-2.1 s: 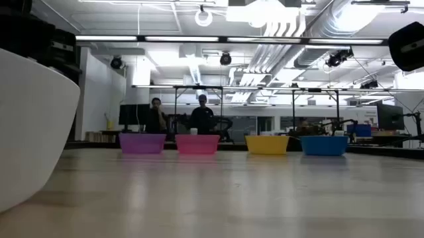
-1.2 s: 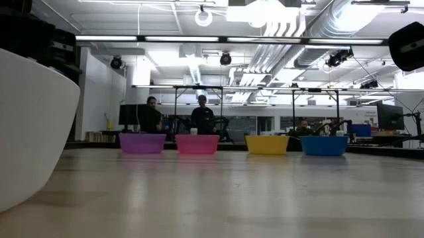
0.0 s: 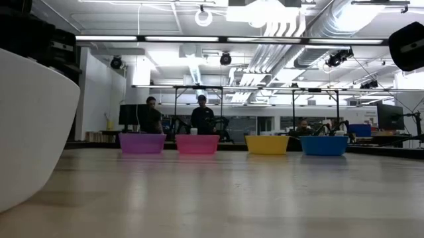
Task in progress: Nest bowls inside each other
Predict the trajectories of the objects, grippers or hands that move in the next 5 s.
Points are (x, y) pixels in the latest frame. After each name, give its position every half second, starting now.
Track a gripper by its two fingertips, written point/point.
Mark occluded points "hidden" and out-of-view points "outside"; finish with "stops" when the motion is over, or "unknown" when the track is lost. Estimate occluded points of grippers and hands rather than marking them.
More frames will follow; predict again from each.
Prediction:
robot's left gripper: (43, 34)/(33, 31) (46, 35)/(36, 32) (54, 33)/(45, 30) (83, 41)/(79, 39) (111, 79)/(109, 80) (125, 104)/(124, 104) (120, 125)/(119, 125) (134, 123)/(133, 123) (127, 124)/(125, 124) (126, 127)/(124, 127) (121, 140)/(119, 140)

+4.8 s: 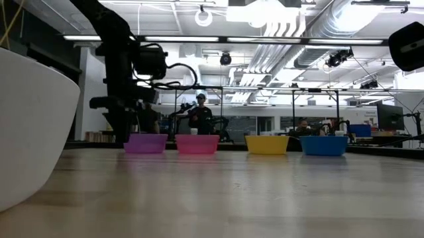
purple plastic bowl: (145, 143) (145, 143) (142, 143) (138, 143) (138, 143) (138, 143) (138, 143) (138, 143) (137, 143) (132, 143) (125, 142)
robot's left gripper: (123, 139)/(121, 140) (128, 130)/(126, 131) (131, 130)/(130, 130) (132, 130)/(130, 130) (140, 122)/(139, 122) (137, 123)/(136, 122) (130, 127)/(128, 126) (125, 135)/(122, 135) (127, 135)/(125, 135) (126, 135)/(126, 135) (116, 134)/(116, 134)

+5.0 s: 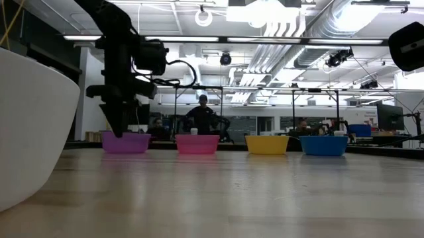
purple plastic bowl: (125, 142) (105, 106) (69, 73) (32, 15) (5, 23) hidden hidden hidden hidden hidden hidden
robot's left gripper: (116, 134)/(116, 134) (102, 92)/(102, 92) (13, 45)/(13, 45) outside outside outside outside outside outside (83, 66)/(64, 65) (153, 107)/(147, 106)

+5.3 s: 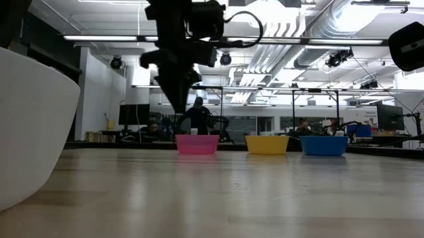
pink plastic bowl: (197, 144) (197, 144) (197, 144) (197, 144) (197, 144) (197, 144) (194, 143) (189, 141) (170, 83) (95, 30) (23, 14)
robot's left gripper: (179, 112)/(176, 112) (181, 114)/(179, 114) (178, 129)/(175, 129) (180, 130)/(177, 130) (186, 129)/(183, 130) (185, 138)/(182, 139) (183, 139)/(183, 139) (175, 132)/(175, 132) (155, 67)/(155, 67) outside outside

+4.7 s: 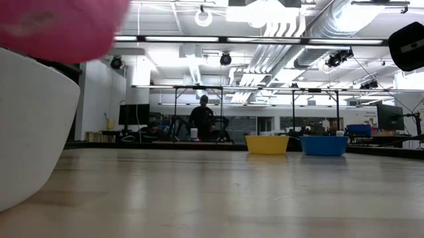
pink plastic bowl: (52, 11) (3, 17) (1, 42) hidden hidden hidden hidden hidden hidden hidden hidden
robot's left gripper: outside outside outside outside outside outside (58, 38)/(24, 30) (182, 43)/(172, 41) (190, 41)/(182, 37) (188, 74)/(184, 71) (175, 77)/(174, 76)
robot's right gripper: outside outside outside outside outside outside outside outside outside (364, 21)/(358, 27) (334, 27)/(332, 30)

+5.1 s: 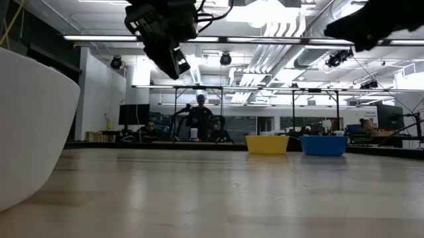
robot's left gripper: (173, 78)/(173, 77) (163, 85)/(162, 84) (153, 64)/(152, 64) (139, 34)/(138, 33) (127, 57)/(126, 56) (129, 56)/(128, 55) (128, 54)/(126, 53) (127, 54)/(126, 53) (127, 54)/(126, 53) (126, 54)/(125, 54) (124, 53)/(123, 53)
robot's right gripper: (325, 27)/(323, 31) (279, 50)/(279, 52) (270, 78)/(270, 79) (267, 96)/(267, 96) (265, 105)/(265, 104) (268, 116)/(268, 115) (270, 118)/(270, 117) (270, 129)/(269, 128) (268, 128)/(268, 128) (268, 128)/(267, 127) (263, 126)/(263, 125)

